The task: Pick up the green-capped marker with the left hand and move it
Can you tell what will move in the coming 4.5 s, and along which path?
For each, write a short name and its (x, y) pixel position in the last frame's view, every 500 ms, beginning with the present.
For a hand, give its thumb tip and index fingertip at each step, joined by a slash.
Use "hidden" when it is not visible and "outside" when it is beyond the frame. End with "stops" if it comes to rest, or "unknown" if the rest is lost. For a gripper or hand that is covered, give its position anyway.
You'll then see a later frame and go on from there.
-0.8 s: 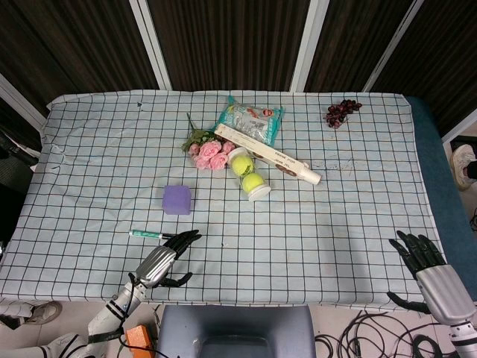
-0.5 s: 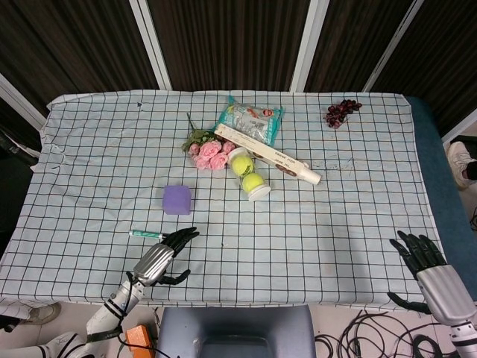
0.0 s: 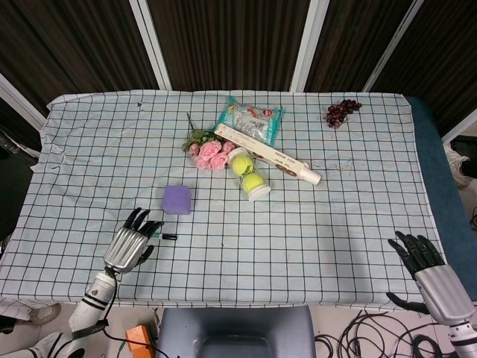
green marker pen: (154, 235) (154, 235) (153, 237) (149, 232) (135, 211) (133, 196) (161, 200) (192, 208) (167, 209) (149, 210)
purple cube: (177, 200) (177, 200) (177, 200) (177, 200) (177, 200) (180, 200) (197, 205) (228, 213) (235, 215) (236, 216)
left robot hand: (153, 246)/(163, 222) (146, 241)/(153, 224) (143, 240)/(150, 225) (140, 234)/(145, 219) (126, 216)/(129, 200) (126, 201)/(128, 184) (155, 204)/(159, 188) (186, 210)/(191, 196) (159, 211)/(164, 196) (141, 213)/(146, 197)

